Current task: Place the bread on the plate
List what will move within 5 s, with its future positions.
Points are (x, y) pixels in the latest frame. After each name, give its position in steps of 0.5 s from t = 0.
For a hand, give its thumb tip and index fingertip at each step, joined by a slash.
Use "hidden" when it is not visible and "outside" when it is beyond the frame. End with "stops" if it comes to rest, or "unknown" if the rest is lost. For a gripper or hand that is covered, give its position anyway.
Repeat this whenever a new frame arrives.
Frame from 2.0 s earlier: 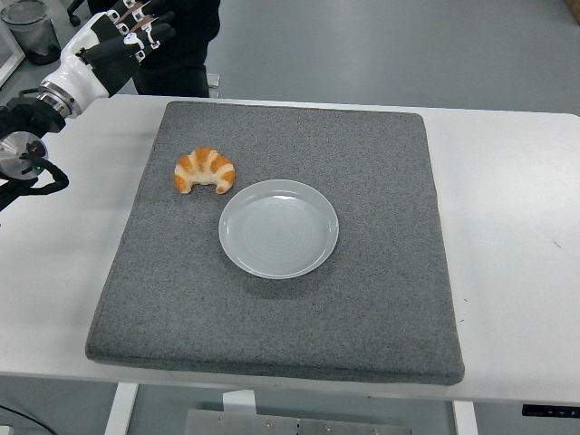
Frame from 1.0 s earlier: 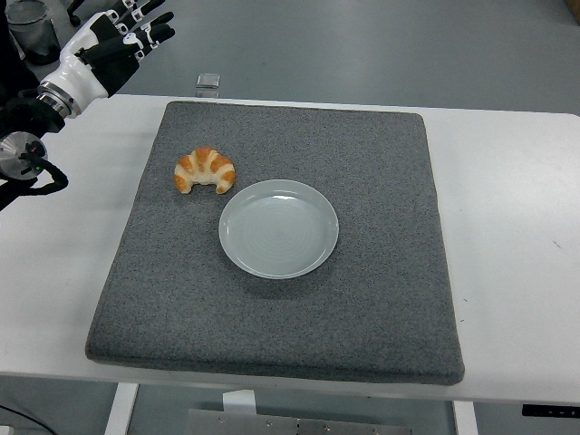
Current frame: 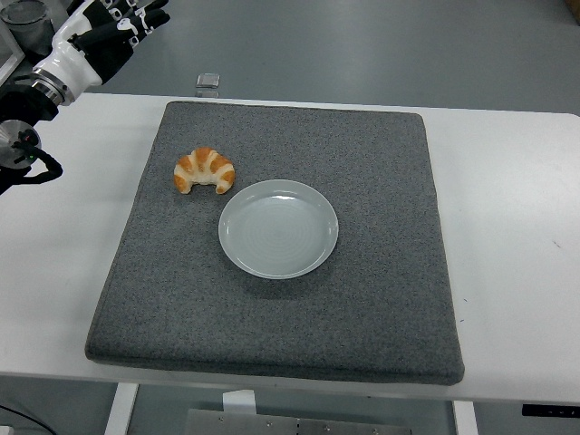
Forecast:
white and black robot hand: (169, 17)/(156, 0) (174, 24)/(173, 0) (177, 103)/(204, 30) (173, 154)/(205, 89) (191, 175)/(214, 114) (204, 183)/(223, 123) (216, 189)/(230, 128) (216, 190)/(232, 132) (220, 191)/(236, 133) (221, 191)/(236, 134) (215, 190)/(229, 135)

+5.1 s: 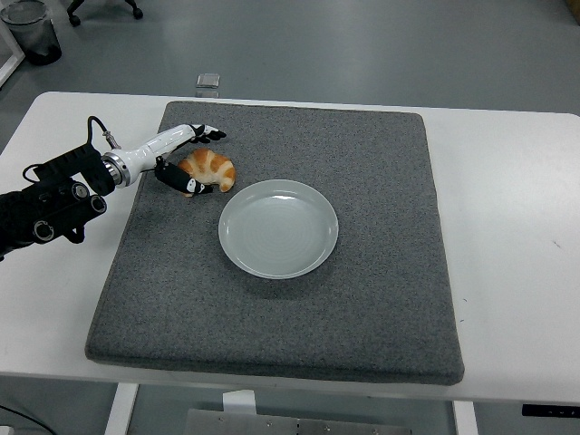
croissant: (207, 170) (206, 167) (208, 163) (174, 107) hidden hidden (310, 111) (300, 181) (286, 212) (278, 213) (279, 215)
white and black robot hand: (213, 189)/(227, 135) (215, 181)/(226, 154) (216, 176)/(228, 150) (184, 122)/(196, 94) (169, 38)/(183, 23) (219, 47)/(240, 36) (296, 118)/(329, 97) (301, 199)/(332, 178) (288, 229)/(314, 208) (280, 229)/(304, 208) (283, 232)/(306, 211)

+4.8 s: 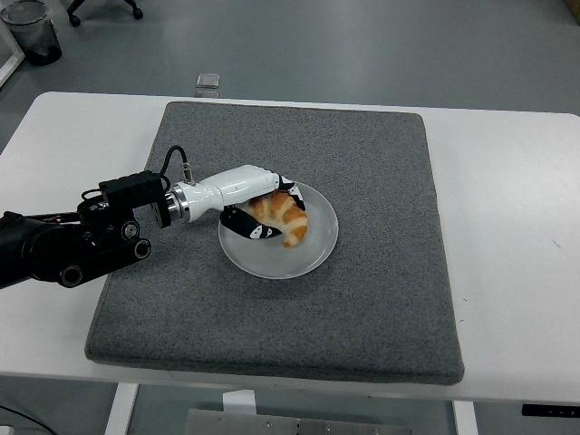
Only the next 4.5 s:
white and black robot hand: (282, 232)/(305, 210) (285, 233)/(307, 211) (283, 231)/(305, 209) (281, 236)/(303, 213) (280, 233)/(302, 210) (283, 230)/(305, 204) (277, 237)/(307, 188) (277, 228)/(309, 164) (277, 152)/(291, 81) (274, 74)/(270, 0)

